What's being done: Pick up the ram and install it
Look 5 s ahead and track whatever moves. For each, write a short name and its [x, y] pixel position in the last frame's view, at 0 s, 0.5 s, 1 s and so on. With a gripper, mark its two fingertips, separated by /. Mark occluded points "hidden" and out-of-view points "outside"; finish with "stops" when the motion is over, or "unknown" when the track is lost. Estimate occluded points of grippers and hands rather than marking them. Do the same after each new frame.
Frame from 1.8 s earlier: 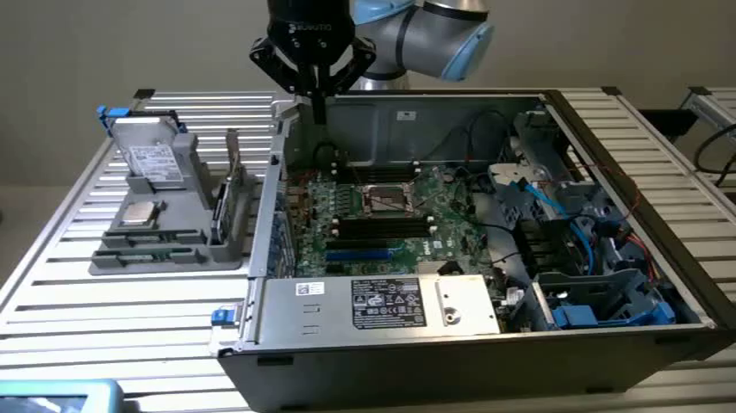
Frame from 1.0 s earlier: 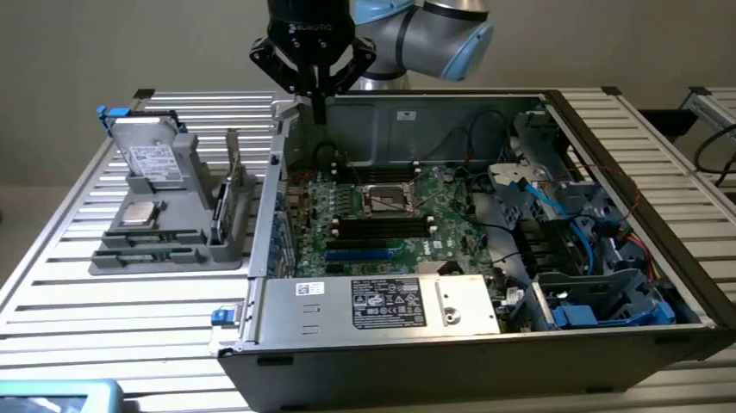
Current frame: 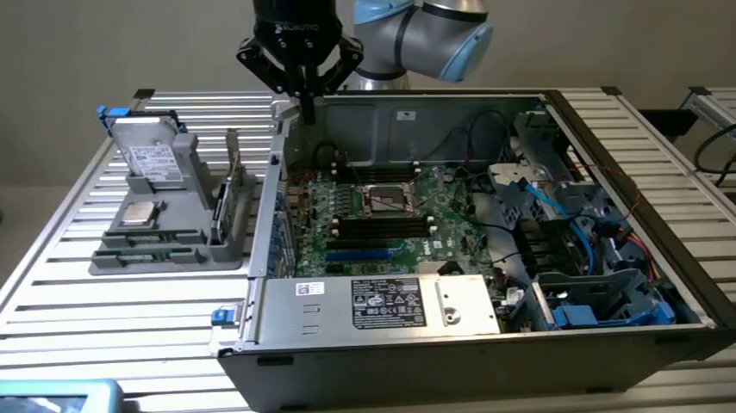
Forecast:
gripper: [311, 120]/[311, 120] [295, 121]/[295, 121] [278, 121]/[277, 121] [260, 122]/[259, 122] [241, 123]/[241, 123] [223, 124]/[223, 124] [203, 126]/[203, 126] [185, 129]/[185, 129] [175, 132]/[174, 132] [167, 138]/[166, 138] [157, 147]/[157, 147]

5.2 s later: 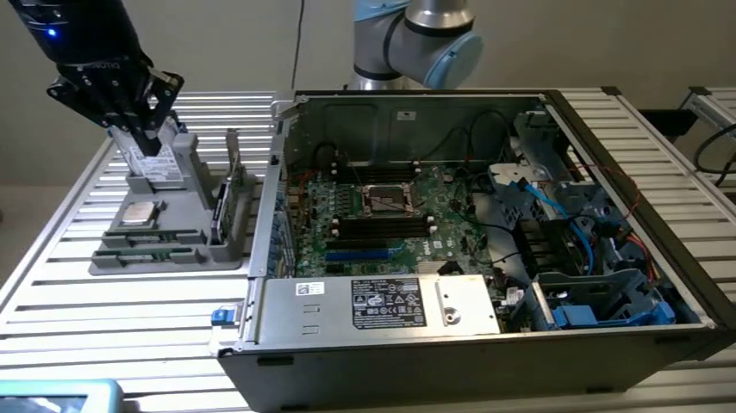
gripper: [154, 151]/[154, 151] [148, 160]/[148, 160] [147, 167]/[146, 167] [148, 173]/[147, 173] [147, 177]/[146, 177] stops

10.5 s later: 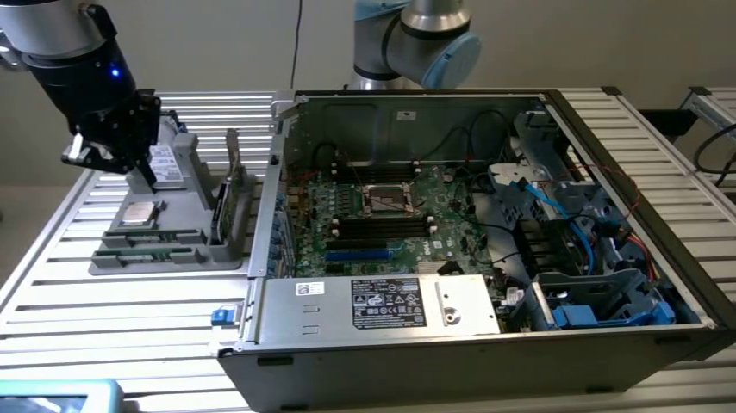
gripper: [147, 182]/[146, 183] [146, 183]/[146, 183] [146, 183]/[146, 183] [146, 183]/[145, 183] [146, 183]/[145, 183] [145, 183]/[145, 183] [146, 178]/[140, 189] [139, 176]/[129, 195] [137, 181]/[128, 200] [139, 186]/[130, 205] [140, 193]/[131, 211]

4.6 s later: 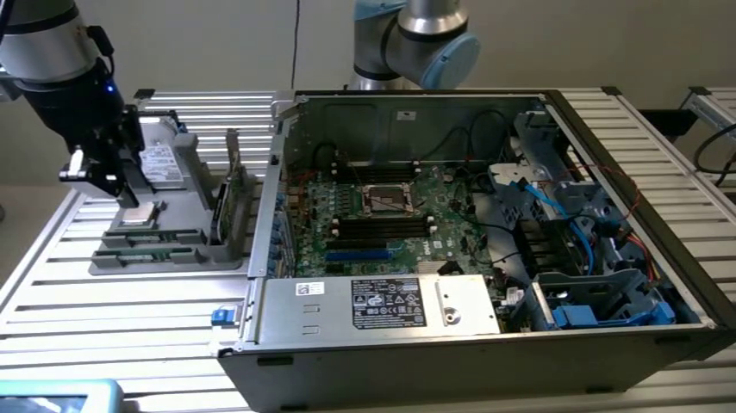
gripper: [140, 187]/[131, 206] [140, 194]/[131, 213] [140, 202]/[131, 220] [140, 205]/[131, 224] [142, 209]/[133, 228] [143, 212]/[134, 231] [145, 216]/[136, 235] [147, 221]/[139, 240] [151, 223]/[143, 242] [153, 227]/[145, 246] [155, 232]/[147, 251]

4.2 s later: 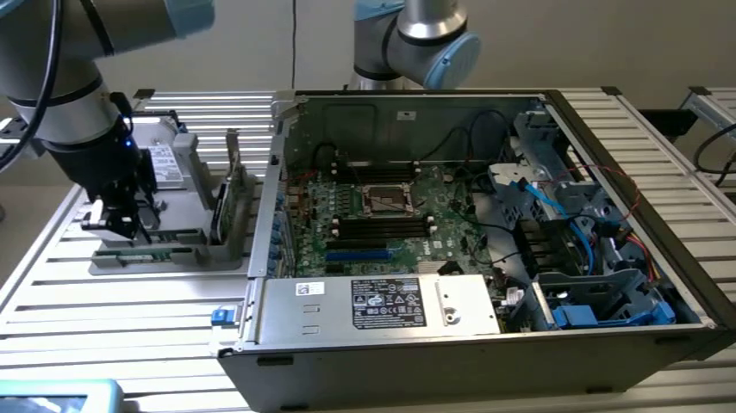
green RAM stick: [146, 257] [146, 257] [146, 257] [146, 257] [146, 257] [146, 257] [146, 257] [146, 257] [145, 255] [142, 249] [137, 242]
gripper: [152, 225]/[144, 244] [154, 229]/[145, 248] [156, 234]/[148, 253] [157, 237]/[150, 256] [159, 239]/[151, 258] [160, 241]/[152, 260] [161, 243]/[154, 262] [162, 246]/[155, 264] [158, 251]/[156, 256] [153, 247]/[153, 248] [149, 239]/[148, 240]

